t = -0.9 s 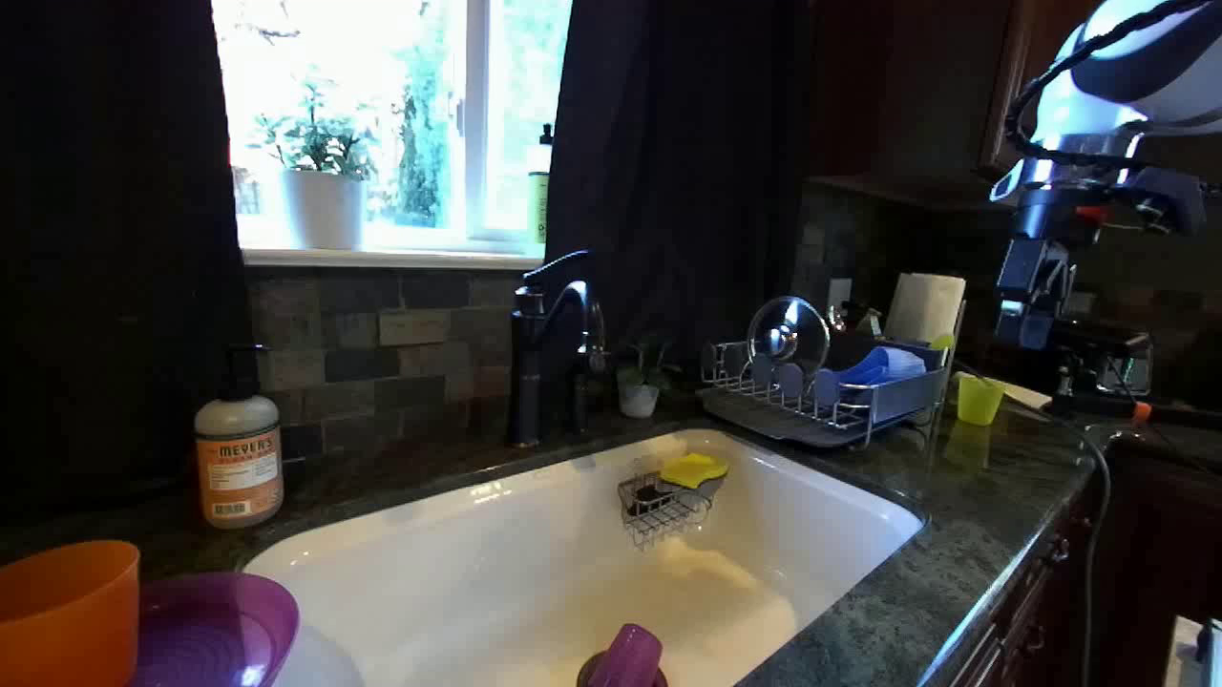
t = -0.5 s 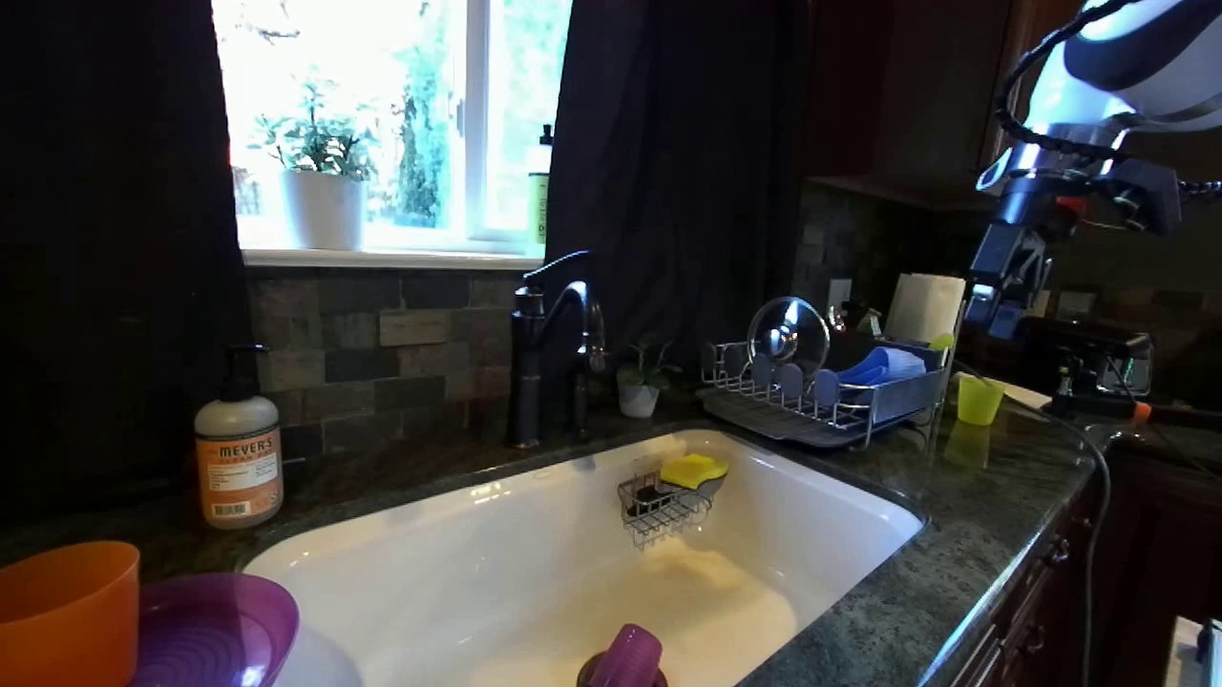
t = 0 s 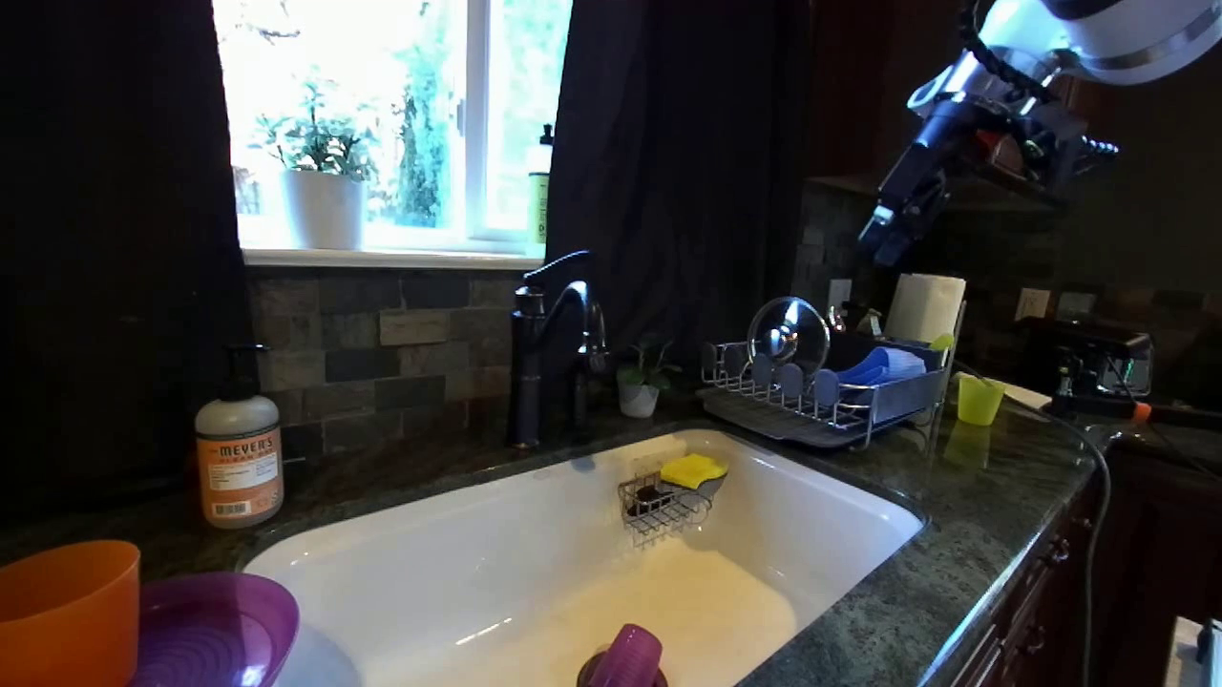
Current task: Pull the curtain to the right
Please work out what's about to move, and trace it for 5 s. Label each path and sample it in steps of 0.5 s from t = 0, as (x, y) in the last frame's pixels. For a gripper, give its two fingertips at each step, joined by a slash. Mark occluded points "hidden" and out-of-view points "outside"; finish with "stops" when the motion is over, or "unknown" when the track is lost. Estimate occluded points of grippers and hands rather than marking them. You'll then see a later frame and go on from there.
robot gripper: (863, 248)/(886, 265) (788, 67)/(812, 99) (775, 40)/(800, 74) outside outside outside outside outside outside outside outside

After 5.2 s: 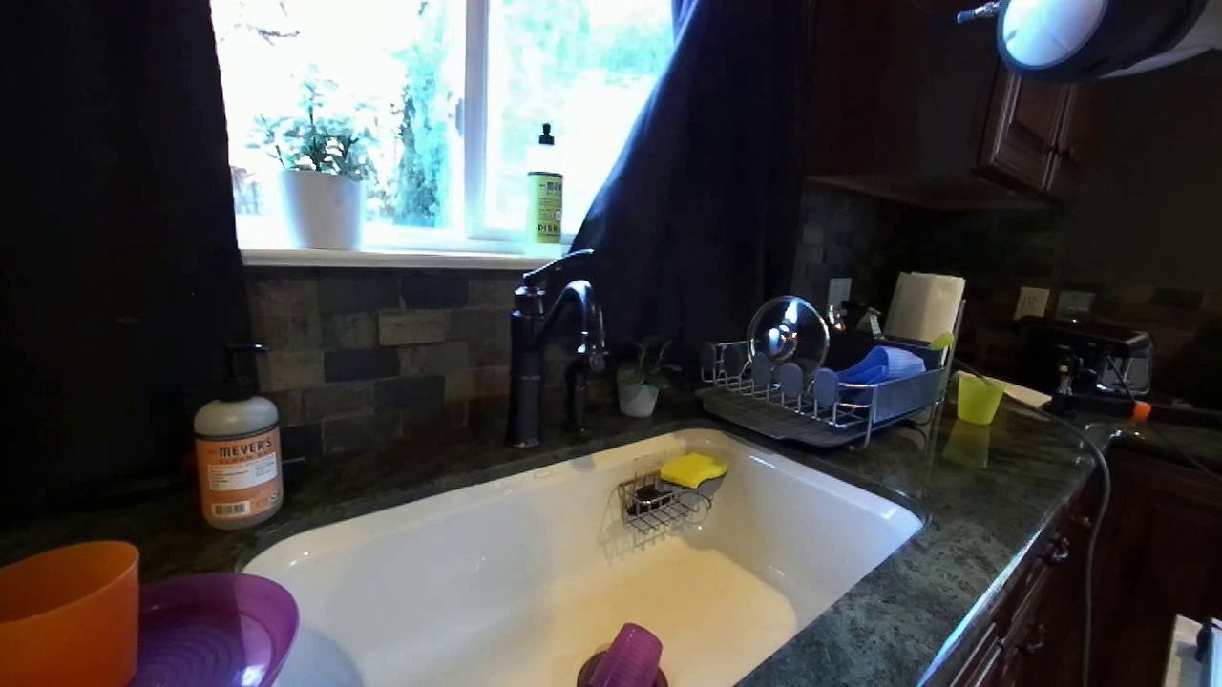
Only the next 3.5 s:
dark curtain panel: (705, 195) (730, 187) (755, 180) (777, 177) (789, 177) (798, 174) (758, 172) (753, 175)

